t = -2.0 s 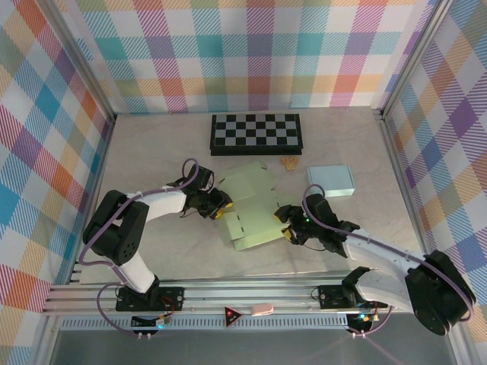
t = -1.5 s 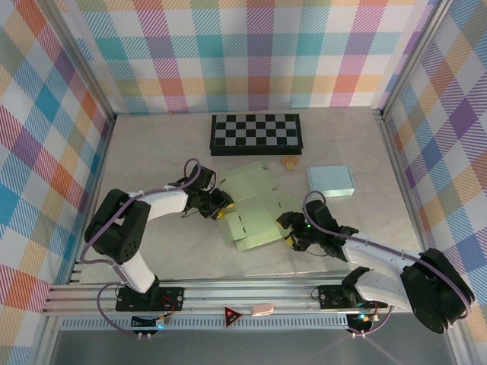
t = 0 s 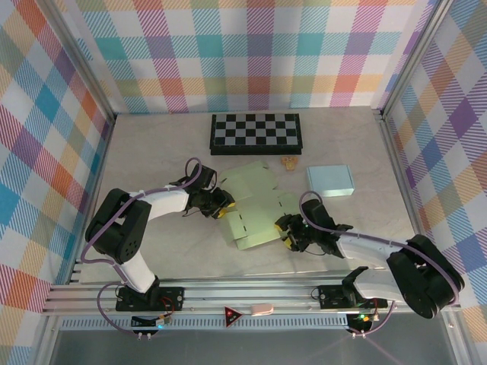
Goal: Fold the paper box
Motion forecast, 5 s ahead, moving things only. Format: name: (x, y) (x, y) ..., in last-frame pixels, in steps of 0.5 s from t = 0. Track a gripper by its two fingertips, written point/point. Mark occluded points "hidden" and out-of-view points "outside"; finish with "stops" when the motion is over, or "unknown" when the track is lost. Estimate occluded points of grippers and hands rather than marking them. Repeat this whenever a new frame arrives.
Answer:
light green paper box: (256, 204) (250, 198) (248, 189) (254, 170) (262, 176) (269, 187) (274, 192) (273, 187) (272, 182) (273, 183) (274, 186)
robot's left gripper: (227, 211)/(233, 205) (226, 210)/(232, 204) (227, 210)/(233, 204) (217, 185)/(225, 178) (197, 174)/(205, 166) (200, 178)/(208, 170) (213, 202)/(219, 196) (230, 191)/(232, 185) (242, 186)/(243, 180) (245, 191)/(247, 183) (240, 192)/(244, 184)
robot's right gripper: (275, 226)/(281, 238) (271, 216)/(275, 225) (266, 197)/(268, 201) (263, 173)/(263, 174) (287, 146)/(287, 146) (273, 161)/(273, 162) (268, 166)/(268, 166) (276, 156)/(276, 157) (278, 153)/(278, 153) (280, 155)/(280, 155) (281, 157)/(281, 157)

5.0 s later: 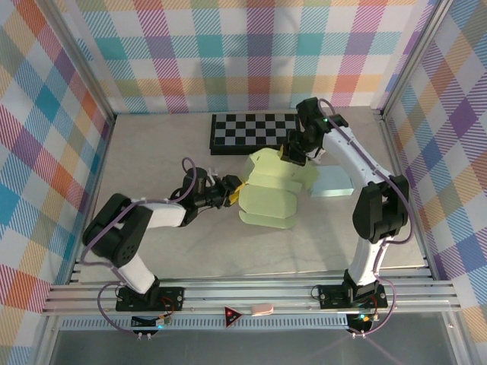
light green paper box: (274, 186) (266, 192) (260, 192) stops
robot's left gripper: (241, 192)/(244, 184) (202, 196)/(208, 186) (229, 165)/(234, 157) (232, 175)/(238, 167) (235, 171)/(240, 164) (237, 168)/(238, 167) (236, 171)/(236, 170) (234, 171)/(235, 170) (232, 170)/(233, 170) (205, 169)/(210, 161) (211, 191)/(217, 188)
robot's right gripper: (281, 157)/(281, 157) (262, 161)/(262, 161) (252, 163)/(252, 163) (251, 162)/(251, 163) (250, 163)/(250, 163) (251, 162)/(251, 163) (250, 165)/(251, 170) (250, 161)/(252, 169) (248, 162)/(249, 163) stops

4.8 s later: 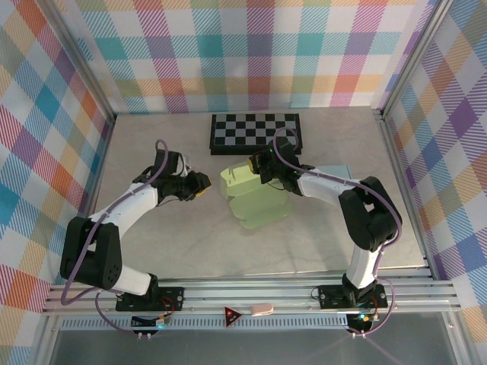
light green paper box: (256, 192) (257, 192) (257, 192) (257, 191) (256, 188) (254, 184) (253, 183) (252, 181) (250, 179) stops
robot's left gripper: (206, 189)/(211, 185) (220, 191)/(227, 189) (217, 186)/(225, 188) (217, 187)/(225, 191) (226, 181)/(233, 183) (224, 184)/(231, 184) (224, 184)/(231, 184) (225, 179)/(233, 178) (225, 178)/(233, 177) (221, 175)/(229, 174) (221, 172)/(227, 172)
robot's right gripper: (249, 161)/(250, 161) (250, 162)/(250, 162) (249, 161)/(249, 161) (250, 161)/(250, 162) (249, 156)/(249, 156) (245, 158)/(245, 158) (243, 157)/(243, 157) (242, 155)/(242, 155) stops

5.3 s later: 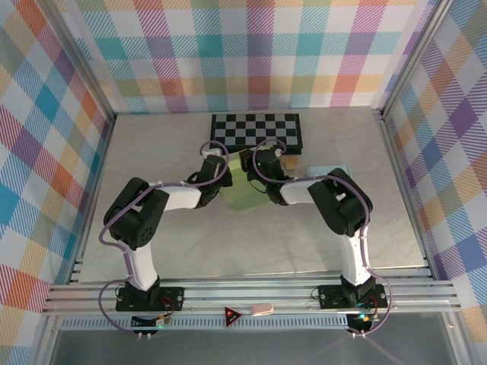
light green paper box: (247, 178) (243, 181) (239, 184) (235, 186) (238, 191) (239, 191) (243, 188) (245, 181) (248, 177) stops
robot's left gripper: (223, 171)/(226, 171) (223, 170)/(224, 170) (212, 168)/(212, 168) (204, 183)/(205, 183) (207, 186)/(207, 186) (208, 185)/(209, 185) (213, 183)/(213, 183) (212, 180)/(213, 179) (213, 174)/(214, 174) stops
robot's right gripper: (239, 154)/(239, 154) (238, 153)/(239, 162) (251, 134)/(257, 146) (251, 131)/(260, 138) (241, 145)/(253, 150) (242, 153)/(253, 157) (248, 151)/(249, 151) (252, 138)/(261, 145) (259, 158)/(264, 161) (268, 157)/(276, 162) (269, 161)/(275, 164)

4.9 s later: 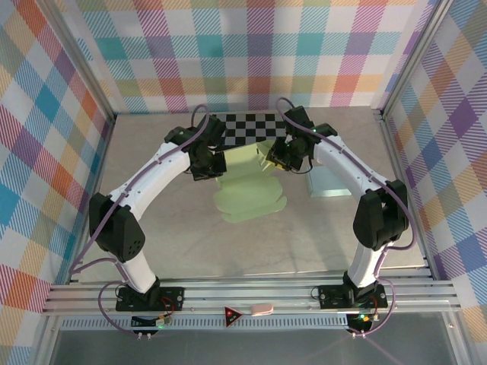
light green paper box: (250, 180) (250, 179) (250, 179) (249, 179) (247, 170) (247, 164) (247, 166) (246, 167) (248, 166) (252, 166) (255, 168)
robot's left gripper: (216, 174)/(216, 174) (217, 175)/(217, 175) (217, 175)/(218, 175) (218, 175)/(219, 175) (216, 165)/(217, 164) (221, 162)/(222, 162) (221, 164)/(222, 164) (221, 162)/(222, 162) (223, 161)/(223, 161) (225, 162)/(225, 162) (227, 163)/(227, 163)
robot's right gripper: (269, 161)/(275, 165) (273, 168)/(281, 172) (267, 159)/(272, 163) (255, 161)/(260, 164) (276, 120)/(283, 126) (286, 137)/(289, 142) (274, 146)/(276, 149) (264, 148)/(269, 150) (263, 148)/(269, 147) (268, 151)/(271, 150) (273, 150)/(273, 150)

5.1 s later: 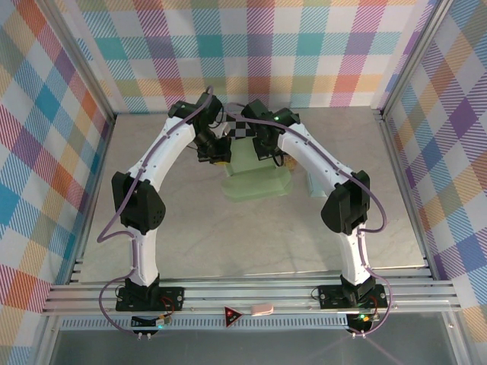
robot's right gripper: (273, 150)/(274, 150) (261, 149)/(274, 147) (267, 135)/(280, 137) (274, 144)/(280, 146) (271, 144)/(275, 145) (270, 146)/(271, 146) (271, 147)/(271, 147) (264, 148)/(271, 148) (280, 148)/(284, 149) (269, 155)/(274, 156) (266, 157)/(268, 156)

